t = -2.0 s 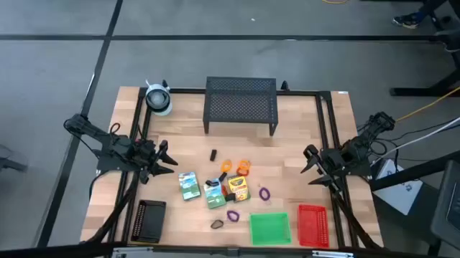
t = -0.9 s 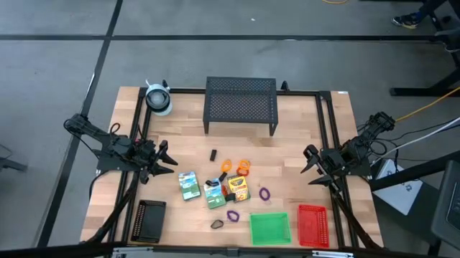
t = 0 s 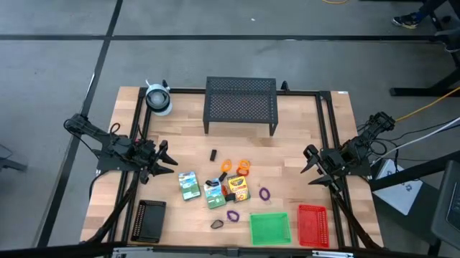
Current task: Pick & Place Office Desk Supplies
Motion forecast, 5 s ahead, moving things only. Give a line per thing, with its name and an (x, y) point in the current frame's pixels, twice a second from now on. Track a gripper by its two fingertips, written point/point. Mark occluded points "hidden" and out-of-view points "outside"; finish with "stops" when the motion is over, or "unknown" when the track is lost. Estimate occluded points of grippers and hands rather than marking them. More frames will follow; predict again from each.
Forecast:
robot's left gripper: (178, 169)/(174, 175) (178, 169)/(174, 175) (178, 169)/(174, 175) (178, 169)/(174, 175) (178, 169)/(174, 175) (179, 156)/(177, 162) (180, 150)/(179, 156) (177, 131)/(179, 138) (179, 129)/(182, 136) (198, 146)/(199, 153) (216, 169)/(214, 177)
robot's right gripper: (309, 184)/(301, 173) (309, 184)/(301, 173) (309, 184)/(301, 173) (309, 184)/(301, 173) (309, 184)/(301, 173) (309, 184)/(301, 173) (303, 174)/(298, 163) (302, 141)/(304, 130) (298, 132)/(301, 123) (279, 127)/(285, 118) (276, 124)/(282, 115)

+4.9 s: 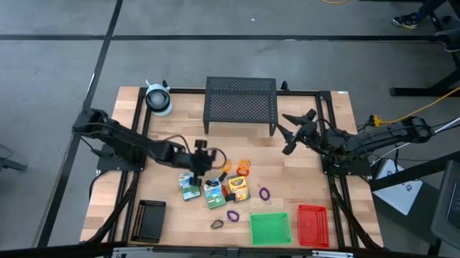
black hair tie: (212, 183) (212, 183) (212, 183) hidden hidden hidden hidden hidden hidden (156, 214) (156, 214)
robot's left gripper: (214, 165)/(212, 173) (213, 176)/(211, 184) (213, 179)/(211, 190) (214, 183)/(211, 193) (212, 184)/(211, 187) (209, 179)/(209, 179) (186, 193)/(186, 193) (161, 214)/(161, 214) (147, 211)/(147, 211) (149, 212)/(150, 217) (161, 203)/(161, 213)
robot's right gripper: (276, 124)/(282, 115) (275, 126)/(280, 117) (274, 127)/(280, 118) (274, 127)/(280, 118) (274, 127)/(280, 118) (274, 127)/(280, 118) (274, 127)/(279, 118) (273, 129)/(278, 120) (270, 132)/(274, 123) stops

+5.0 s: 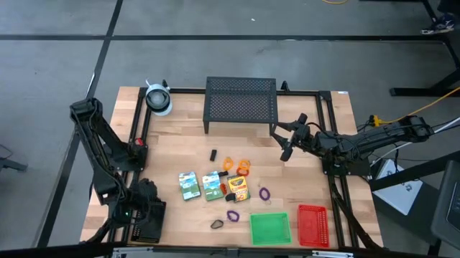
robot's left gripper: (161, 203)/(161, 213) (198, 198)/(197, 209) (216, 206)/(213, 216) (219, 215)/(216, 225) (219, 216)/(216, 226) (220, 220)/(217, 229) (217, 221)/(216, 224) (214, 228)/(213, 228) (181, 224)/(181, 224) (155, 206)/(155, 206) (148, 205)/(148, 206)

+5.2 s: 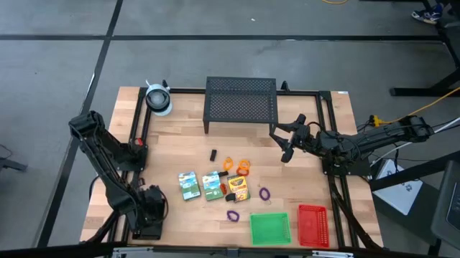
robot's left gripper: (147, 204)/(148, 207) (154, 206)/(154, 211) (180, 188)/(180, 194) (202, 148)/(206, 154) (209, 144)/(215, 150) (215, 149)/(222, 154) (211, 151)/(218, 156) (211, 156)/(217, 161) (214, 156)/(216, 158) (209, 170)/(209, 170) (167, 200)/(167, 200)
robot's right gripper: (269, 134)/(273, 124) (269, 134)/(273, 124) (269, 134)/(273, 124) (269, 134)/(273, 125) (269, 135)/(273, 126) (267, 140)/(269, 129) stops

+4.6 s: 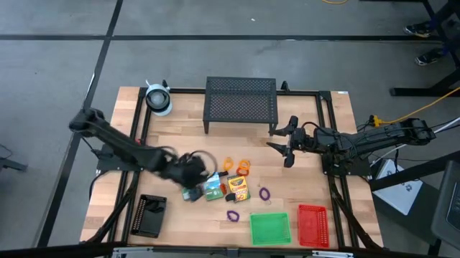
robot's left gripper: (203, 183)/(203, 183) (157, 202)/(157, 202) (148, 210)/(149, 211) (144, 207)/(150, 215) (176, 184)/(181, 193) (206, 159)/(212, 167) (220, 161)/(225, 170) (222, 165)/(226, 174) (220, 165)/(225, 174) (217, 169)/(223, 178) (219, 172)/(223, 179)

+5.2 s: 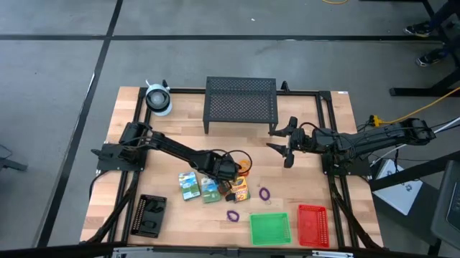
robot's left gripper: (220, 174)/(221, 177) (221, 167)/(221, 167) (182, 183)/(182, 183) (151, 207)/(151, 207) (150, 207)/(153, 210) (155, 197)/(161, 205) (205, 182)/(209, 192) (231, 184)/(233, 194) (234, 189)/(236, 199) (228, 198)/(229, 208) (226, 200)/(224, 210)

